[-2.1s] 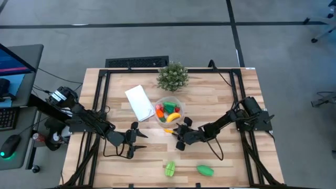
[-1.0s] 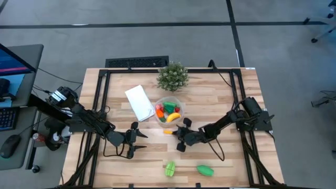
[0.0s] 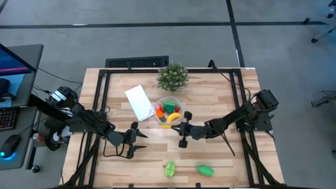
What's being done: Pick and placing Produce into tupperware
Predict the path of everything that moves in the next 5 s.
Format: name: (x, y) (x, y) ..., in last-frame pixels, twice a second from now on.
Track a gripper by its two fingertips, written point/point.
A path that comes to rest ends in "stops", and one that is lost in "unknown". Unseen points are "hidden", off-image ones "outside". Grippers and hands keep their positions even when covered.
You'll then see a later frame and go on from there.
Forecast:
small yellow toy vegetable: (166, 127) (169, 109) (169, 108) (168, 111) (167, 114) stops
robot's left gripper: (148, 138)/(147, 147) (148, 139)/(147, 148) (148, 139)/(147, 148) (148, 139)/(147, 148) (148, 140)/(147, 148) (148, 140)/(147, 149) (149, 150)/(146, 159) (160, 161)/(156, 170) (159, 160)/(156, 168) (160, 158)/(157, 167) (161, 156)/(158, 165)
robot's right gripper: (171, 127)/(171, 127) (173, 110)/(173, 110) (173, 109)/(173, 109) (172, 111)/(173, 108) (173, 121)/(173, 117) (181, 136)/(181, 132) (192, 151)/(191, 147) (203, 160)/(203, 156) (207, 165)/(207, 161) (206, 168)/(207, 164) (206, 171)/(207, 166)

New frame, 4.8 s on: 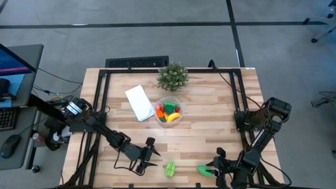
green toy gourd: (205, 171) (205, 171) (205, 170) (206, 170) (206, 170) (204, 169) (199, 163) (193, 151) (187, 135) (182, 118) (177, 112)
robot's right gripper: (206, 170)/(206, 166) (206, 175)/(207, 165) (204, 176)/(206, 166) (203, 175)/(205, 165) (203, 174)/(205, 166) (203, 174)/(205, 166) (198, 168)/(199, 160) (192, 159)/(192, 151) (188, 142)/(189, 134) (180, 122)/(183, 115) (173, 113)/(176, 105)

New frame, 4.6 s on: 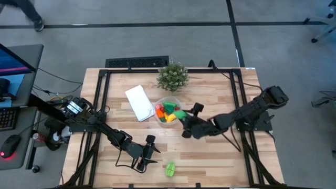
green toy gourd: (181, 115) (177, 112) (173, 108) (170, 105) (169, 104) (169, 102) stops
robot's left gripper: (161, 153)/(158, 162) (160, 153)/(157, 162) (159, 153)/(157, 162) (159, 153)/(157, 161) (159, 153)/(156, 161) (159, 153)/(156, 161) (159, 153)/(156, 161) (161, 163)/(157, 171) (168, 167)/(163, 175) (169, 167)/(163, 173) (172, 167)/(165, 172)
robot's right gripper: (179, 119)/(182, 111) (172, 112)/(175, 105) (172, 111)/(175, 104) (171, 106)/(175, 100) (170, 109)/(173, 102) (168, 109)/(173, 100) (170, 115)/(174, 104) (180, 143)/(180, 129) (191, 160)/(189, 146) (199, 169)/(195, 154) (199, 169)/(196, 154)

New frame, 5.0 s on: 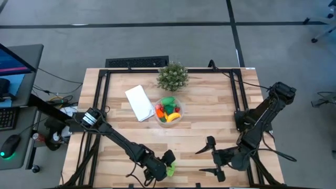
light green toy cabbage: (170, 169) (170, 164) (171, 159) (171, 154) (169, 153) (169, 151) (168, 149) (165, 151) (165, 150) (166, 149) (166, 147)
robot's left gripper: (172, 167)/(165, 172) (173, 170)/(166, 175) (172, 159)/(167, 166) (172, 151)/(167, 158) (172, 148)/(167, 154) (172, 147)/(167, 152) (169, 144)/(165, 151) (167, 150)/(162, 157) (166, 146)/(161, 153) (167, 144)/(161, 153) (170, 144)/(164, 153)

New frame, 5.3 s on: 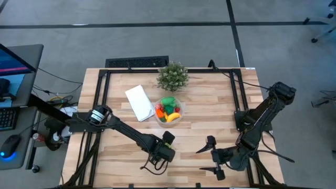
robot's left gripper: (170, 143)/(163, 153) (169, 144)/(164, 152) (169, 144)/(164, 151) (168, 143)/(164, 150) (169, 141)/(164, 149) (172, 140)/(167, 150) (172, 138)/(166, 150) (171, 137)/(166, 148) stops

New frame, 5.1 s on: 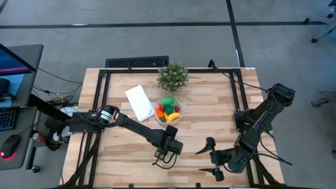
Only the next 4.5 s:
robot's left gripper: (171, 138)/(167, 147) (171, 138)/(167, 147) (171, 138)/(167, 146) (170, 138)/(167, 145) (170, 137)/(166, 144) (170, 131)/(167, 139) (171, 115)/(168, 122) (171, 101)/(168, 109) (168, 99)/(166, 106) (167, 103)/(166, 111)

